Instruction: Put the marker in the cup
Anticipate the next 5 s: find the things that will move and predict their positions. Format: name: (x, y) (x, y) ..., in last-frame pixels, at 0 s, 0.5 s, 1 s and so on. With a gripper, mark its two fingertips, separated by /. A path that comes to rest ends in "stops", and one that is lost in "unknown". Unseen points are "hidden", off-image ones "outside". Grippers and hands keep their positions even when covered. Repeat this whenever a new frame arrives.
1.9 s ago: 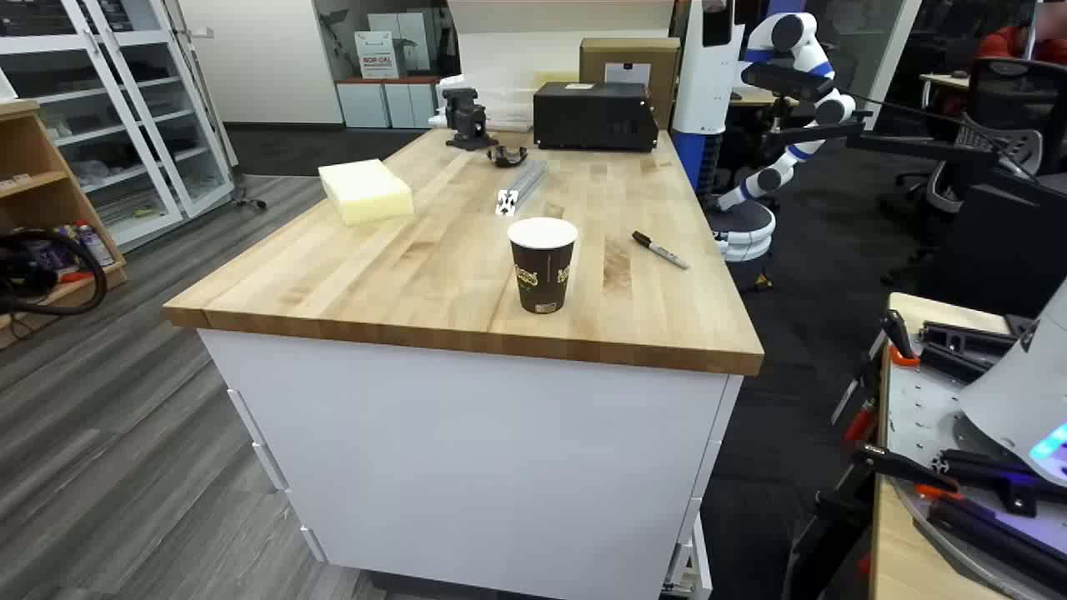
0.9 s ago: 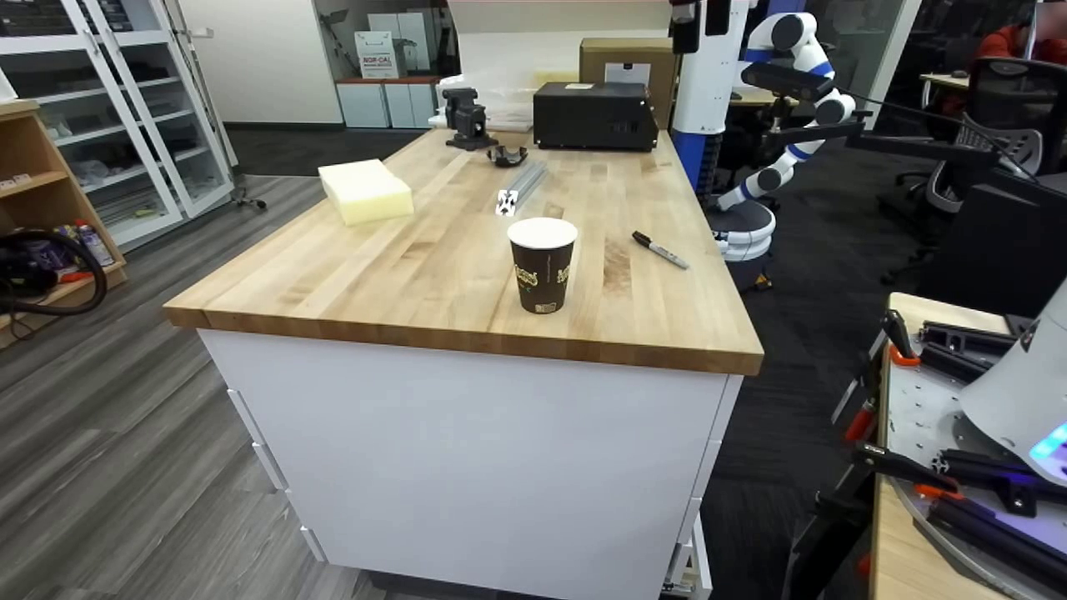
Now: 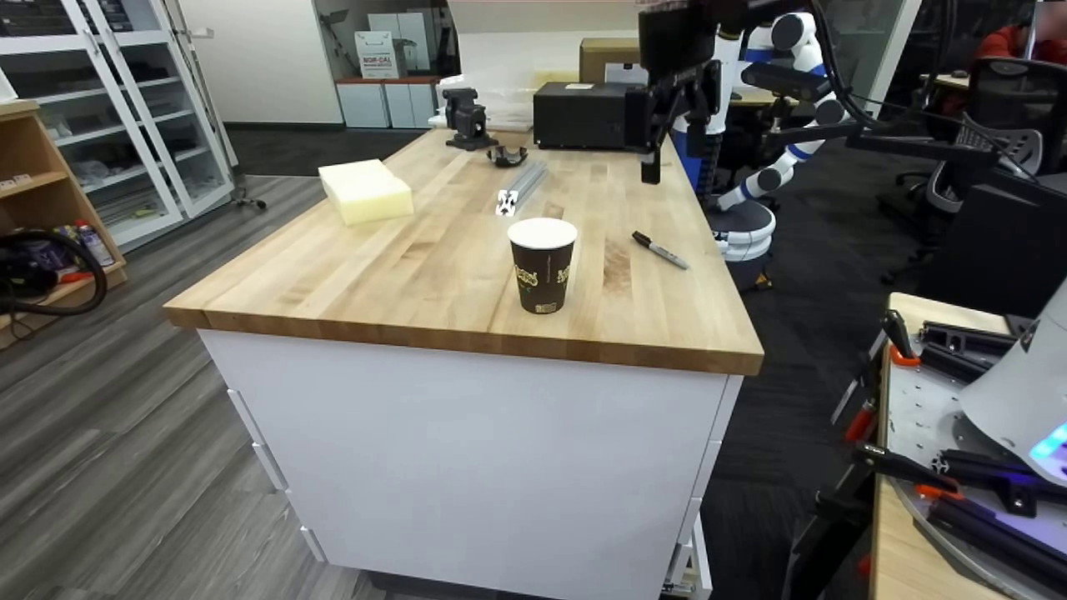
grey marker with black cap: (660, 250) (660, 250) (660, 250) (660, 250) (660, 250) (660, 250) (660, 250) (666, 248) (680, 245) (677, 229) (652, 207)
gripper: (692, 157)/(652, 181) (720, 209)/(678, 230) (719, 225)/(678, 240) (701, 233)/(663, 247) (675, 223)/(641, 237) (659, 218)/(626, 230) (663, 237)/(635, 249) (652, 239)/(640, 244) (657, 243)/(652, 245) (660, 225)/(655, 227) (620, 200)/(616, 203)

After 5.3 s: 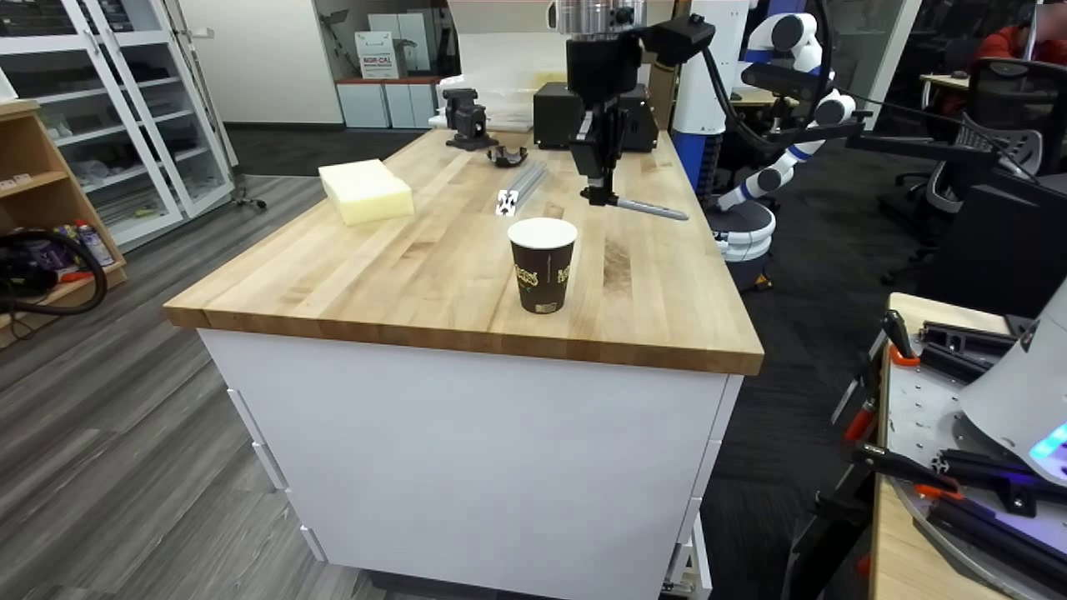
grey marker with black cap: (634, 203) (621, 202) (593, 222) (573, 222) (561, 206) (552, 207) (541, 214) (523, 215) (512, 210) (511, 204) (510, 198)
gripper: (601, 199)/(598, 202) (585, 196)/(582, 200) (558, 214)/(556, 219) (539, 218)/(536, 223) (532, 196)/(528, 200) (522, 205)/(519, 210) (510, 206)/(507, 211) (494, 210)/(491, 214) (484, 204)/(480, 208) (476, 192)/(472, 196) (482, 188)/(477, 191)

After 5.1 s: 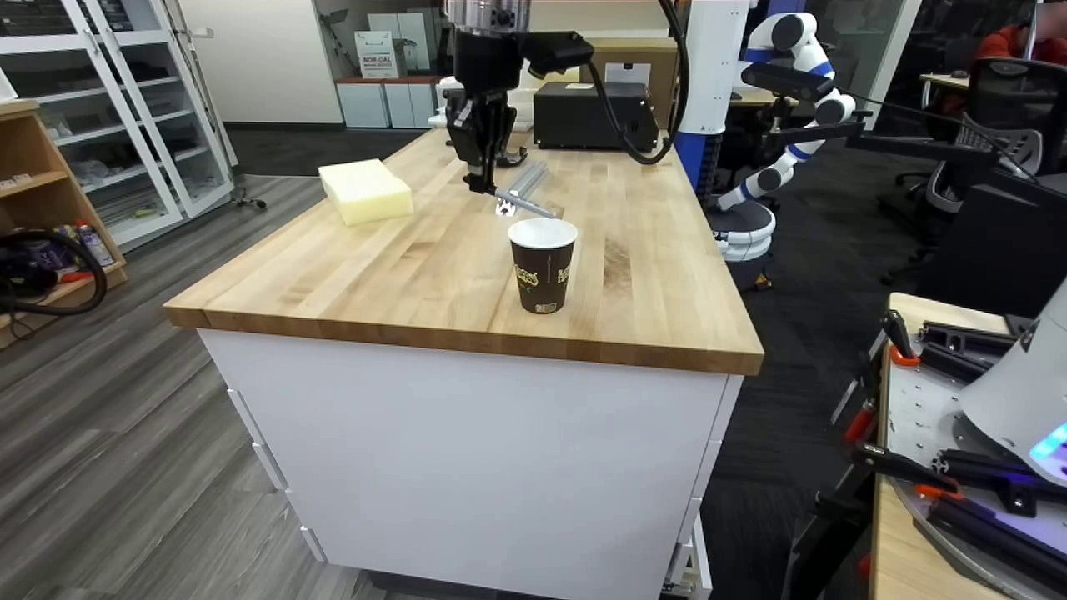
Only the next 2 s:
grey marker with black cap: (510, 197) (515, 188) (519, 199) (518, 212) (525, 237)

